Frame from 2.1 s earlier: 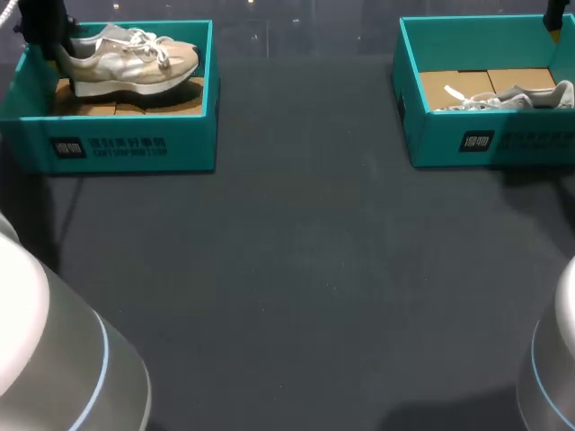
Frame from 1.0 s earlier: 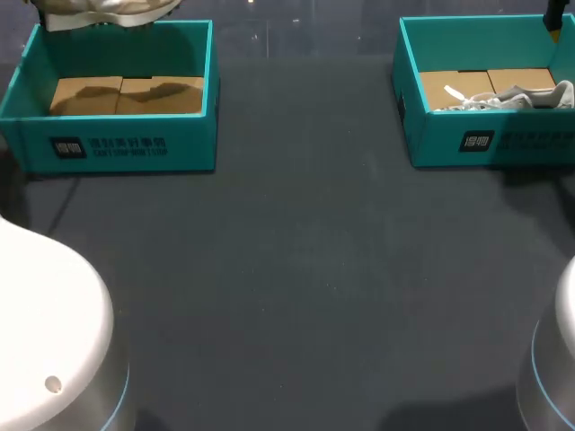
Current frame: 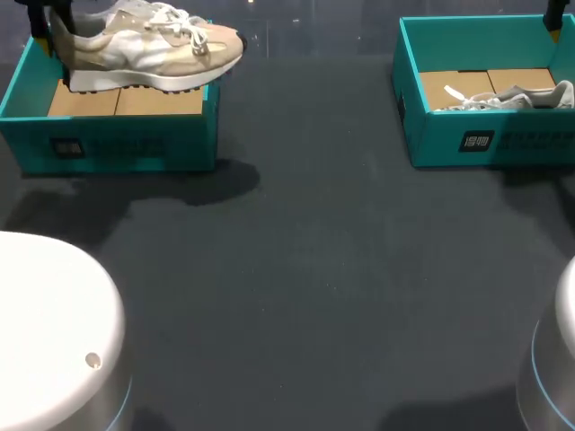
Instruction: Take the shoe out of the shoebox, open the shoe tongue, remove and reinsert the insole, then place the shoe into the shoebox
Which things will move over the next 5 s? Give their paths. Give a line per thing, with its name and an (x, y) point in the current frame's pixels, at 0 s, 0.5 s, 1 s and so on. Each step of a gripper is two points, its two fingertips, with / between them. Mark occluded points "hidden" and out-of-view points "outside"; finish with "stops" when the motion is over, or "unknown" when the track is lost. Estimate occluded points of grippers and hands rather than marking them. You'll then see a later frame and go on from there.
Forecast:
beige sneaker: (144, 50) (179, 104) (214, 157) (251, 198) (289, 231) (314, 253) (320, 259) (325, 263) stops
black insole: hidden hidden (225, 186) (248, 204) (287, 236) (313, 257) (319, 263) (323, 268) stops
robot's left gripper: (63, 58)/(53, 57) (87, 109)/(77, 108) (118, 153)/(108, 151) (159, 193)/(149, 191) (199, 228)/(189, 227) (231, 241)/(222, 240) (243, 252)/(234, 251) (261, 243)/(224, 241) (233, 203)/(179, 215) (202, 192)/(149, 214) (185, 186)/(139, 214)

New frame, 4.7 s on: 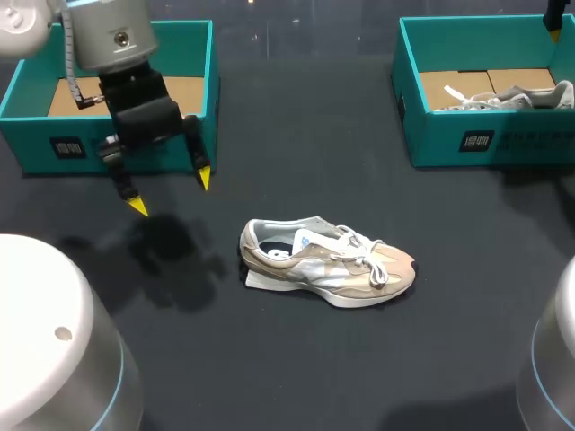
robot's left gripper: (200, 191)/(148, 214) (181, 193)/(141, 223) (176, 200)/(153, 228) (175, 223)/(158, 255) (168, 225)/(156, 263) (169, 227)/(158, 265) (183, 229)/(174, 271) (200, 234)/(192, 275) (223, 233)/(218, 273) (236, 233)/(234, 272) (250, 237)/(247, 276)

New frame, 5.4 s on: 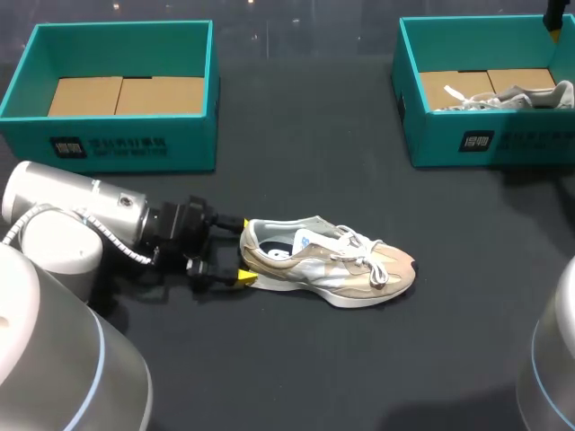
robot's left gripper: (258, 239)/(255, 277) (270, 242)/(268, 280) (278, 242)/(276, 280) (280, 243)/(278, 280) (277, 243)/(277, 280) stops
robot's right gripper: (555, 41)/outside (555, 41)/outside (555, 41)/outside (555, 41)/outside (555, 41)/outside (555, 41)/outside (555, 41)/outside (504, 61)/(557, 52) (417, 122)/(472, 115) (399, 132)/(453, 126) (369, 151)/(424, 148)

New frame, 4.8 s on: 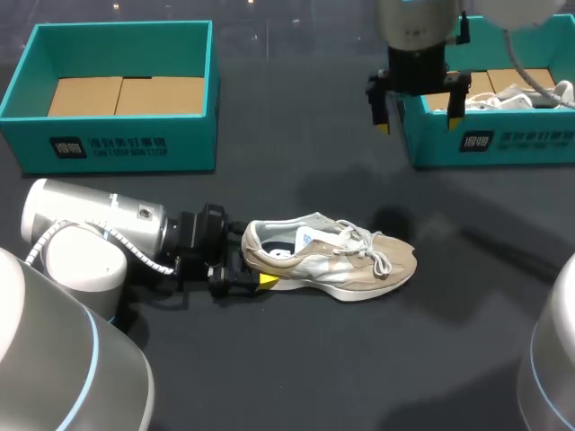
robot's right gripper: (389, 134)/(443, 129) (332, 180)/(387, 179) (321, 188)/(374, 188) (298, 211)/(350, 207) (278, 240)/(327, 231) (279, 248)/(325, 234) (289, 247)/(334, 234) (305, 250)/(342, 240) (313, 244)/(346, 236) (317, 248)/(343, 243) (329, 236)/(348, 234)

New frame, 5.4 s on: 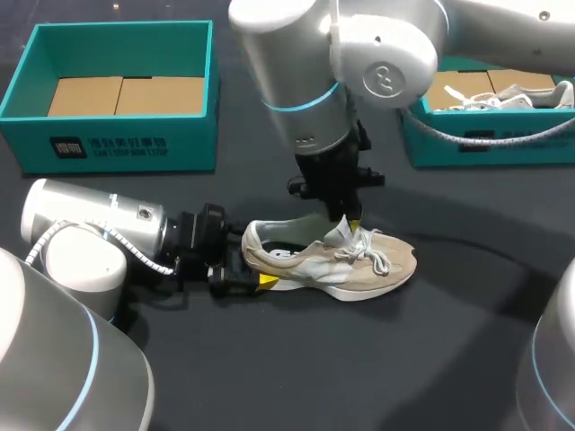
robot's right gripper: (349, 231)/(351, 231) (356, 234)/(358, 233) (379, 235)/(381, 234) (385, 243)/(398, 241) (391, 249)/(423, 246) (393, 230)/(427, 225) (342, 182)/(362, 170) (310, 183)/(311, 183) (291, 210)/(291, 210) (288, 217)/(288, 216) (296, 237)/(296, 237)

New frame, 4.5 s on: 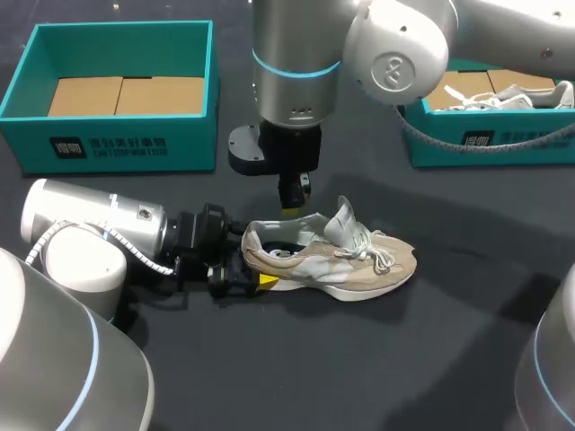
black insole: (325, 263) (325, 263) (325, 263) (325, 263) (325, 263) (325, 263) (325, 264) (326, 262) (332, 255) (319, 247) (305, 239)
robot's right gripper: (288, 217)/(288, 216) (296, 237)/(296, 237) (298, 243)/(298, 243) (315, 257)/(315, 256) (324, 263)/(324, 246) (321, 268)/(321, 254) (317, 271)/(317, 268) (318, 268)/(318, 265) (331, 254)/(331, 252) (316, 238)/(315, 235) (296, 230)/(294, 227)

